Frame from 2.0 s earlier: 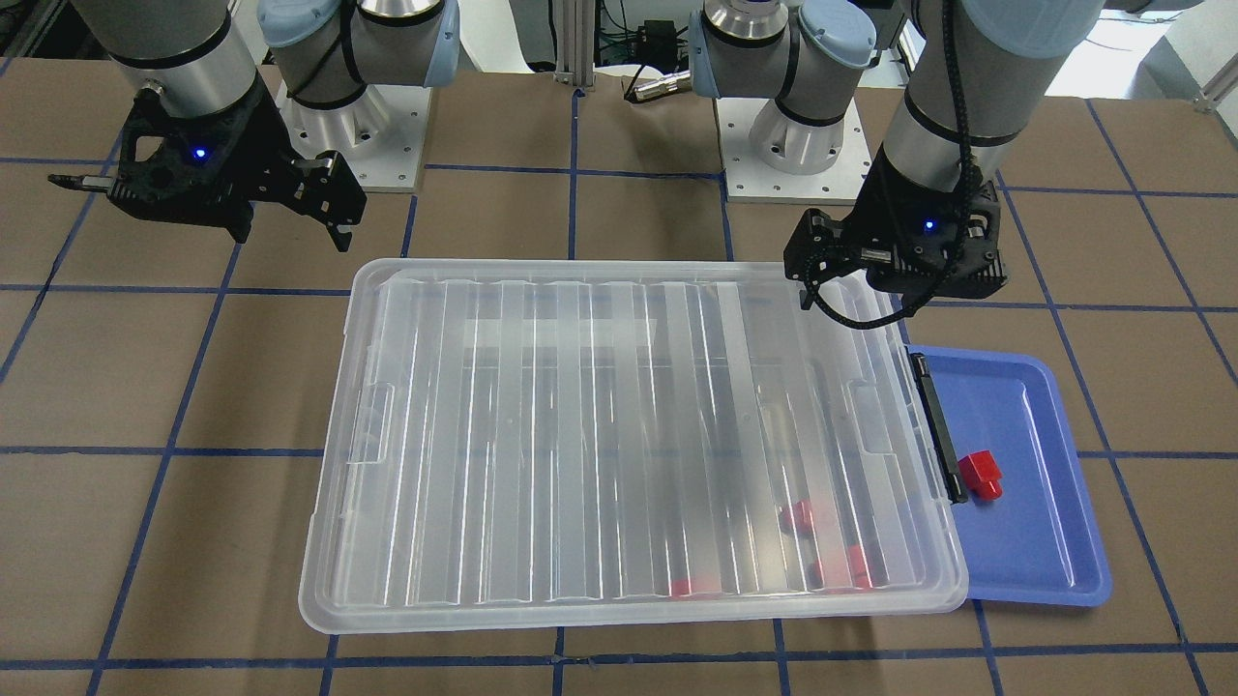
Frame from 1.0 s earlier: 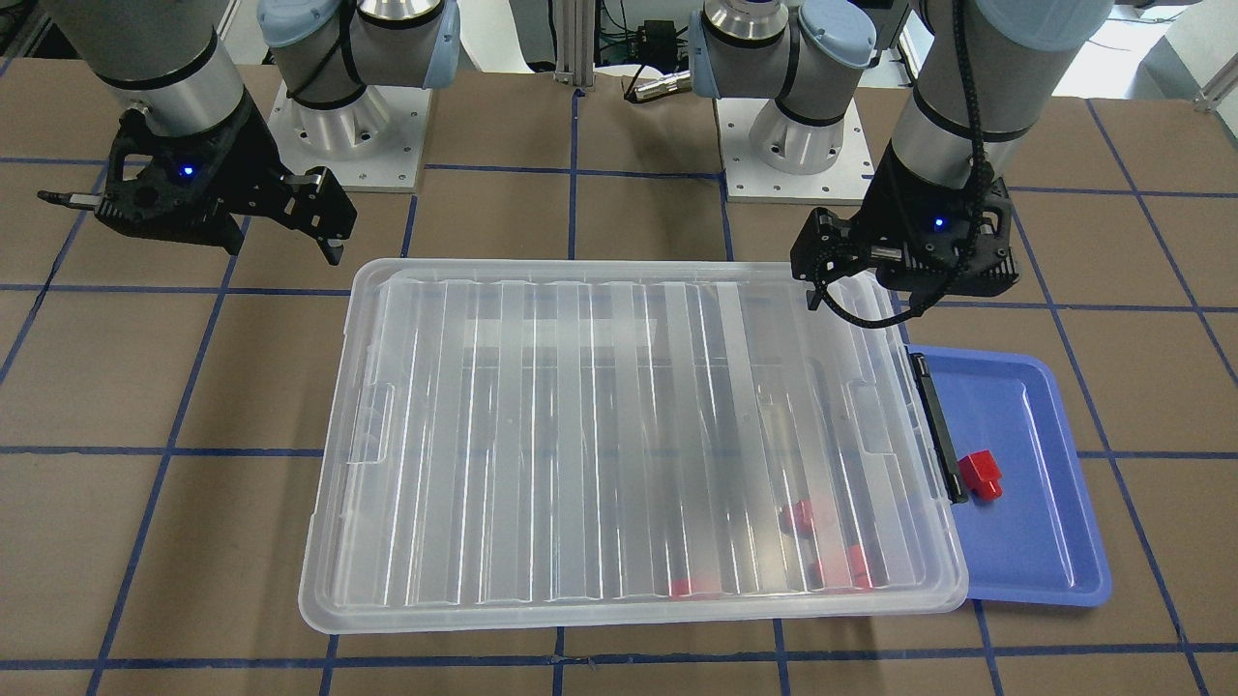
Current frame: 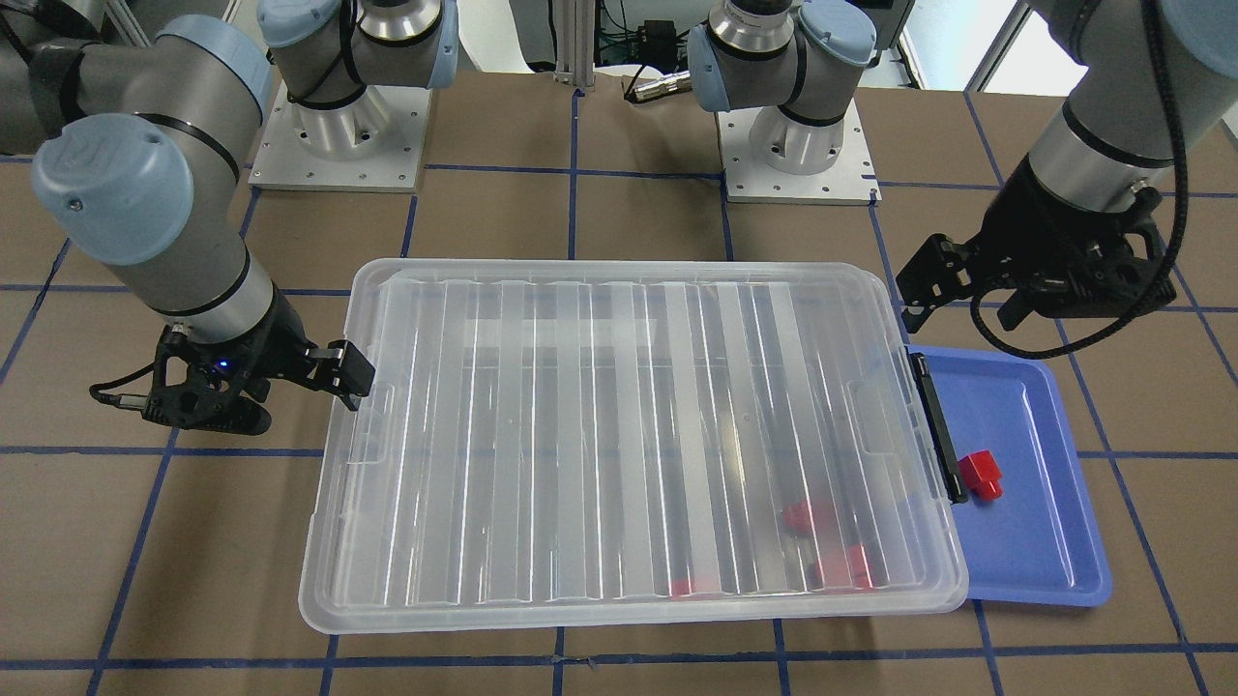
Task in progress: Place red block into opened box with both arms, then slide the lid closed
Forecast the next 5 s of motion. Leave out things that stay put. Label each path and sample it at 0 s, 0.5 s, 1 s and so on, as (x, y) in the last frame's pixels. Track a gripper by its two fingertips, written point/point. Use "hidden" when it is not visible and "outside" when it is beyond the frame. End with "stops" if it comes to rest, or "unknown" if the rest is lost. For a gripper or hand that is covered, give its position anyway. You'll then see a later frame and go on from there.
clear plastic lid: (629, 437) (610, 439) (591, 440) (563, 442) (527, 444) (493, 447) (488, 447) (480, 446) (464, 443) (453, 440) (438, 438)
red block: (981, 474) (981, 474) (981, 474) (981, 474) (981, 474) (981, 474) (981, 474) (981, 474) (984, 472) (997, 463) (1029, 438)
robot's left gripper: (998, 325)/(910, 328) (1088, 340)/(1010, 346) (1115, 416)/(1043, 420) (1078, 465)/(1012, 469) (1041, 473)/(979, 477) (1009, 476)/(952, 482) (1013, 478)/(957, 487) (1002, 483)/(949, 490) (998, 485)/(962, 489) (1006, 478)/(983, 481) (1056, 450)/(1031, 454)
robot's right gripper: (354, 401)/(269, 392) (356, 417)/(273, 409) (342, 428)/(258, 418) (278, 436)/(192, 429) (237, 437)/(149, 432) (217, 426)/(126, 420) (220, 401)/(129, 394) (211, 394)/(118, 391) (192, 392)/(97, 392) (187, 389)/(91, 399) (168, 387)/(71, 403)

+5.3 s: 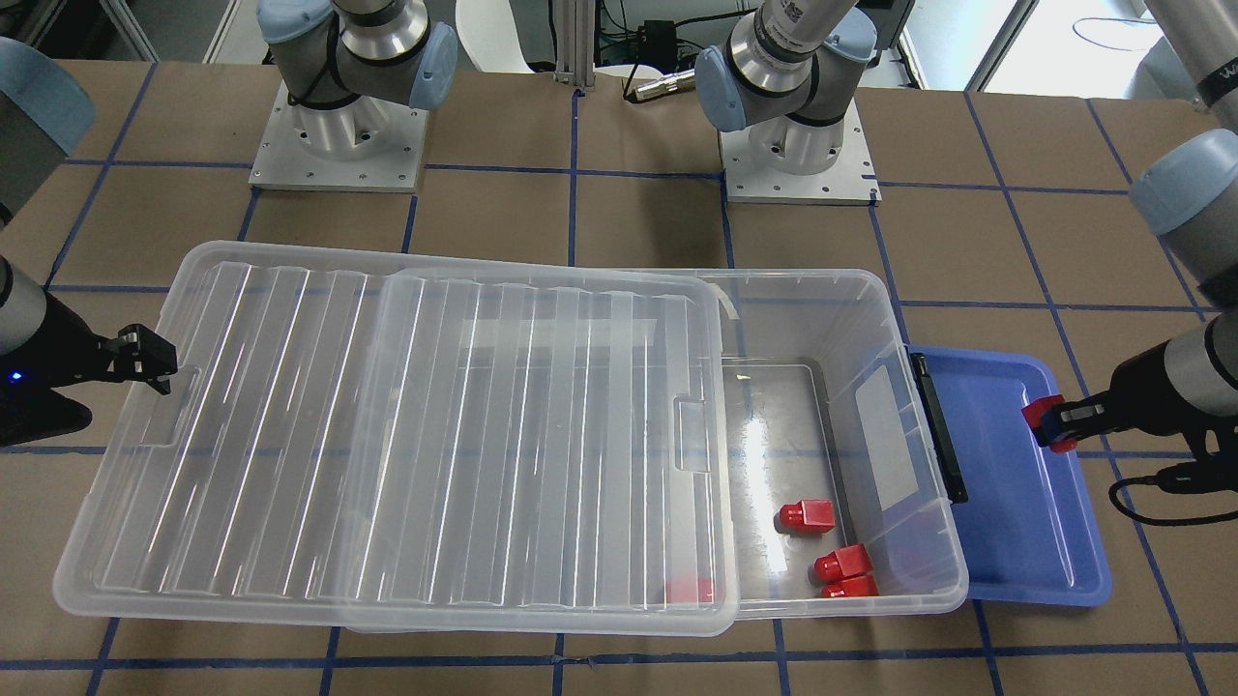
red block: (1050, 421) (968, 426) (885, 431) (819, 437) (803, 442) (786, 448) stops
robot's left gripper: (1062, 436)/(1036, 440) (1000, 438)/(974, 442) (906, 443)/(879, 447) (821, 449)/(794, 452) (790, 443)/(765, 446) (794, 442)/(768, 445) (837, 437)/(767, 446) (894, 398)/(811, 405) (902, 336)/(810, 339) (877, 336)/(784, 337) (883, 327)/(789, 328)
robot's right gripper: (162, 386)/(65, 406) (158, 387)/(61, 411) (144, 388)/(47, 415) (143, 386)/(46, 414) (143, 384)/(45, 411) (144, 384)/(46, 412) (137, 381)/(35, 404) (99, 392)/outside (66, 417)/outside (79, 427)/outside (91, 430)/outside

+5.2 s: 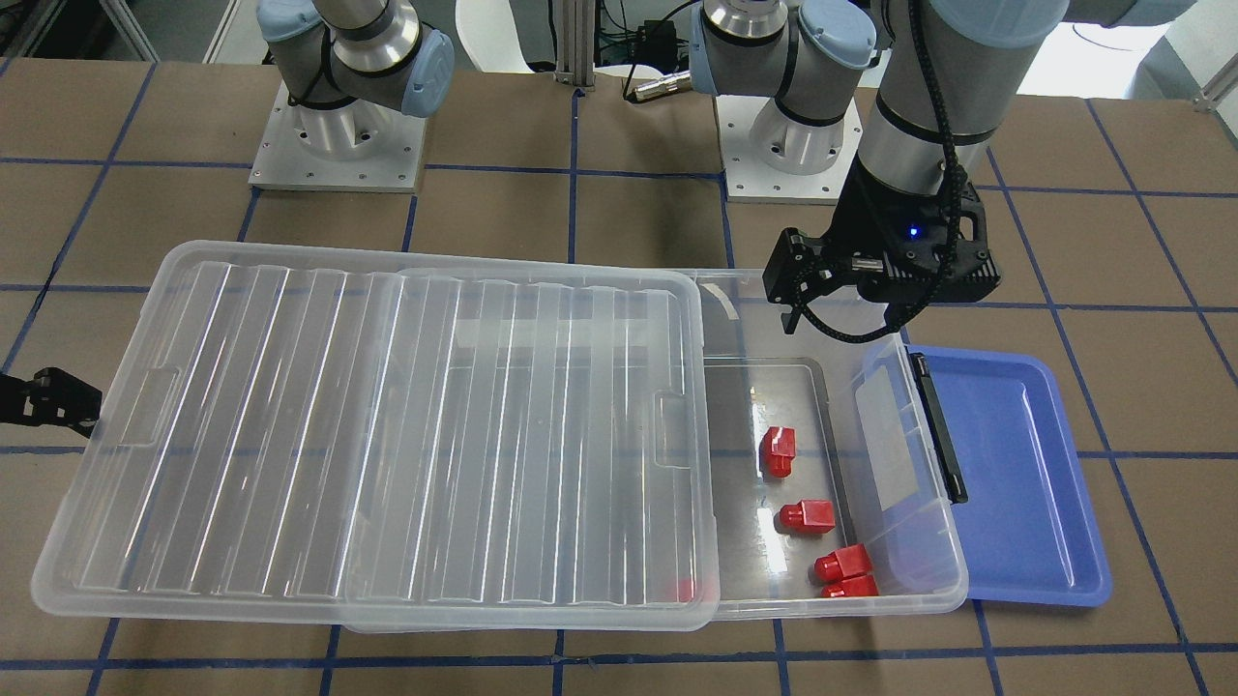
clear plastic lid: (408, 433) (420, 434) (432, 436) (444, 437) (455, 437) (467, 436) (481, 434) (490, 433) (494, 433) (537, 432) (576, 431)
robot's right gripper: (98, 432)/(0, 446) (108, 437)/(10, 453) (124, 443)/(27, 461) (133, 445)/(37, 464) (138, 446)/(43, 466) (160, 449)/(65, 471) (180, 452)/(87, 476) (173, 454)/(77, 479) (186, 443)/(91, 469) (222, 437)/(129, 460) (273, 436)/(180, 455)

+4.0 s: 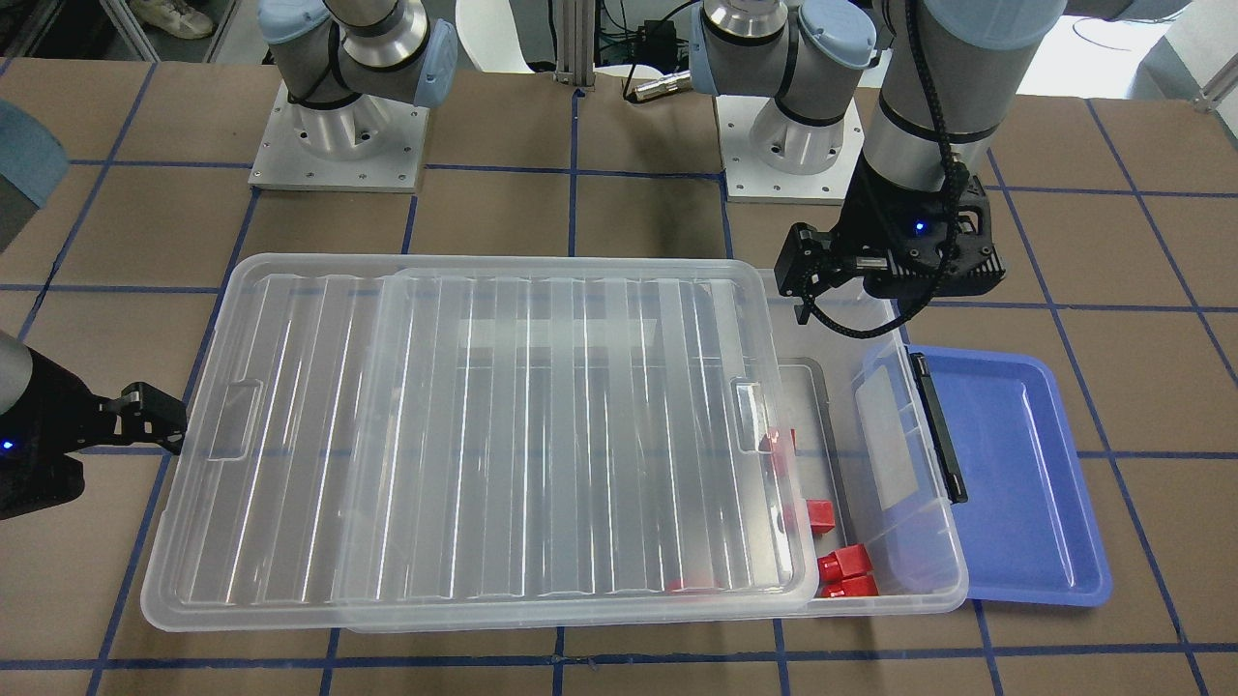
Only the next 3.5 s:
clear plastic lid: (491, 433) (534, 432) (574, 431) (594, 431) stops
robot's right gripper: (183, 444)/(88, 470) (218, 437)/(125, 461) (270, 436)/(177, 455) (290, 435)/(198, 452) (279, 414)/(182, 428) (302, 325)/(202, 320) (351, 297)/(252, 288) (337, 290)/(236, 280)

